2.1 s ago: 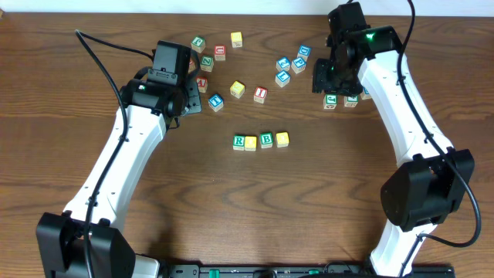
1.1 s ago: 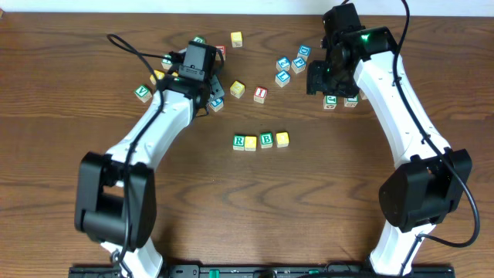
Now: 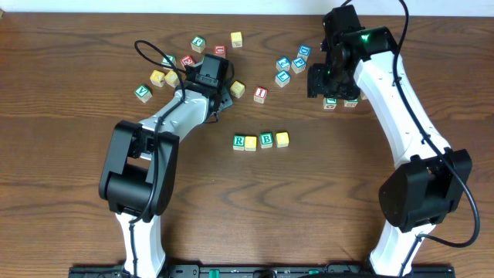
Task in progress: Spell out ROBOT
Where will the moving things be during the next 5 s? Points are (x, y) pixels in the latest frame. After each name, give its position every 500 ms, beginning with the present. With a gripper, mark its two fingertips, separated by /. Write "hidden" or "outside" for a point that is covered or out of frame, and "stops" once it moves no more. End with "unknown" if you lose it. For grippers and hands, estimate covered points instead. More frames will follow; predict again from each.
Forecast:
robot's left gripper: (207, 103)/(219, 98) (209, 103)/(217, 100) (239, 104)/(249, 103) (290, 120)/(300, 121) (292, 129)/(301, 129) (291, 134)/(300, 135) (290, 135)/(301, 135) (289, 135)/(302, 135) (291, 128)/(304, 130) (247, 98)/(261, 99) (191, 113)/(195, 112)
robot's right gripper: (311, 92)/(335, 94) (310, 91)/(336, 93) (335, 74)/(361, 80) (346, 74)/(371, 82) (346, 74)/(371, 82) (346, 74)/(371, 82) (346, 74)/(371, 82) (346, 74)/(371, 82) (346, 75)/(371, 82) (342, 80)/(367, 87) (320, 112)/(325, 112)

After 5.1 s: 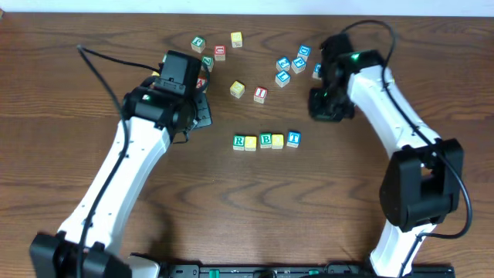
blue T block: (293, 139) (293, 139) (288, 140) (284, 142) (279, 143) stops
green B block: (266, 141) (266, 141) (262, 141) (259, 141) stops
yellow O block: (277, 141) (277, 141) (274, 142) (270, 142) stops
robot's left gripper: (193, 115)/(194, 115) (196, 120)/(197, 120) (196, 117)/(198, 117) (196, 117)/(198, 117) (192, 110)/(194, 110) (161, 107)/(162, 107) (189, 133)/(190, 133) (209, 140)/(210, 140) (209, 140)/(211, 140) (211, 139)/(212, 138) (216, 143)/(217, 142)
robot's right gripper: (316, 120)/(319, 120) (309, 131)/(309, 131) (298, 135)/(298, 135) (287, 136)/(287, 136) (287, 132)/(288, 132) (287, 118)/(289, 118) (292, 135)/(292, 135) (293, 142)/(293, 142) stops

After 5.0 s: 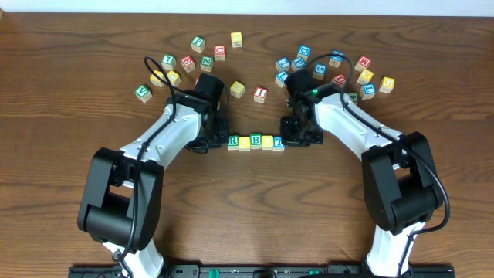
blue T block: (279, 143) (279, 143) (279, 143) (283, 142) (293, 138) (297, 137) (301, 138) (301, 135) stops
green R block: (233, 142) (233, 142) (234, 142) (238, 141) hidden hidden hidden hidden hidden hidden (258, 134)
yellow O block: (245, 144) (245, 144) (245, 144) (249, 143) (258, 140) (264, 137) (267, 137) stops
green B block: (255, 141) (255, 141) (256, 141) (260, 141) (269, 137) (275, 134) (279, 135) stops
yellow O block: (267, 142) (267, 142) (268, 142) (272, 142) (281, 137) (286, 136) (290, 137) stops
robot's left gripper: (216, 143)/(217, 142) (222, 142)/(224, 142) (225, 142)/(226, 142) (230, 140)/(231, 140) (239, 137)/(241, 137) (245, 135)/(246, 135) (249, 142)/(250, 142) stops
robot's right gripper: (290, 144)/(291, 144) (289, 145)/(289, 145) (289, 144)/(289, 144) (290, 143)/(290, 143) (299, 138)/(299, 138) (304, 137)/(304, 137) (308, 138)/(308, 138) (309, 132)/(309, 132) (309, 131)/(309, 131) (309, 130)/(311, 130) (311, 135)/(313, 135)

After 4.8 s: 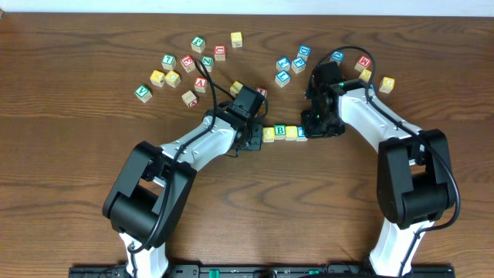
robot's left gripper: (249, 140)/(251, 140) (247, 139)/(249, 139) (227, 133)/(229, 133) (190, 106)/(192, 106) (173, 108)/(175, 108) stops
robot's right gripper: (310, 133)/(312, 133) (312, 134)/(314, 134) (316, 124)/(317, 124) (292, 123)/(292, 123) (266, 145)/(266, 145) (264, 151)/(264, 151) (267, 144)/(267, 144) (269, 143)/(269, 143) (271, 134)/(271, 134) (289, 118)/(289, 118) (293, 131)/(293, 131)

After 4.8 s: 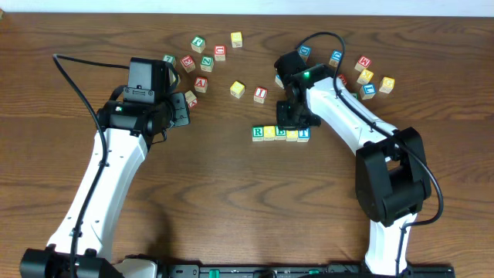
robot's right gripper: (292, 127)/(292, 127) (294, 135)/(294, 135) (293, 141)/(293, 141) (294, 143)/(294, 143) (293, 144)/(293, 144) (292, 143)/(292, 143) (295, 144)/(295, 144) (307, 145)/(307, 145) (306, 146)/(306, 146) (304, 144)/(304, 144) (304, 143)/(304, 143)

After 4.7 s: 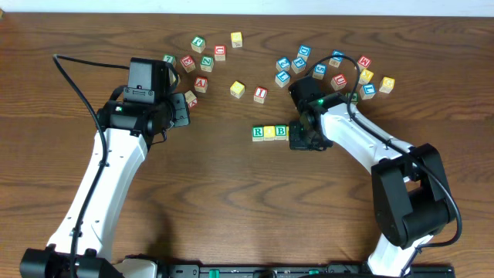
robot's right gripper: (304, 143)/(304, 143) (304, 142)/(304, 142) (304, 141)/(304, 141) (305, 135)/(305, 135) (337, 112)/(337, 112) (330, 122)/(330, 122) (319, 130)/(319, 130) (315, 129)/(315, 129) (312, 127)/(312, 127) (308, 127)/(308, 127) (307, 127)/(307, 127)

